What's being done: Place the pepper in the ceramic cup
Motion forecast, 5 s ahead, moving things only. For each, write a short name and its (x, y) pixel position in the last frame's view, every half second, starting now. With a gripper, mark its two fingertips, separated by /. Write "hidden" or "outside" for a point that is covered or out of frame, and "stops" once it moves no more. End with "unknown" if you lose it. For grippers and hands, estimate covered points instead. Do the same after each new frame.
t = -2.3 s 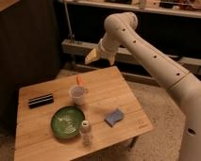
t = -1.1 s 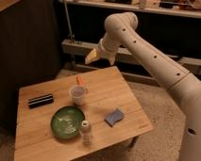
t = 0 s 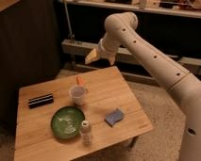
orange pepper: (81, 83) (81, 83) (81, 83) (81, 83) (81, 83) (81, 83) (82, 83) (82, 80) (82, 78) (83, 77) (85, 77)
robot's right gripper: (109, 65)/(87, 65) (104, 69)/(85, 68) (95, 75)/(78, 74) (89, 78)/(73, 79) (86, 81)/(70, 85) (86, 86)/(72, 90) (83, 89)/(77, 90) (82, 89)/(78, 90) (82, 80)/(78, 81) (86, 79)/(83, 79) (91, 85)/(88, 85)

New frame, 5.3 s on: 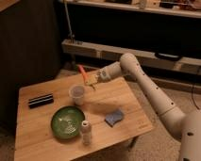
orange pepper: (86, 76) (89, 75) (89, 73) (86, 77) (82, 81) (80, 81) (78, 78) (77, 77) (76, 76) stops
robot's right gripper: (88, 86)/(85, 86) (92, 83)/(90, 83) (93, 82)/(91, 82) (89, 87)/(87, 87) (88, 91)/(85, 92) (82, 89)/(79, 90) (81, 86)/(78, 88) (80, 84)/(76, 86) (79, 85)/(76, 87) (77, 85)/(74, 87) (77, 85)/(74, 87)

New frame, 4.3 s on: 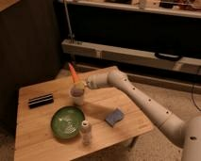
orange pepper: (75, 76) (74, 76) (75, 77) (76, 76) (77, 77) (78, 77) (79, 77) (79, 78) (80, 79) stops
robot's right gripper: (78, 85)/(74, 87) (77, 85)/(74, 87) (77, 85)/(74, 87) (79, 84)/(76, 86) (80, 85)/(77, 87) (81, 85)/(78, 87) (82, 85)/(79, 88) (82, 86)/(80, 88) (83, 87)/(80, 89) stops

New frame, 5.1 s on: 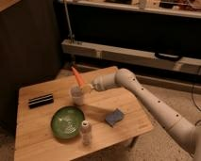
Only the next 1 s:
orange pepper: (80, 80) (79, 80) (72, 88)
robot's right gripper: (83, 88)/(80, 91) (87, 85)/(77, 94) (87, 85)/(77, 94)

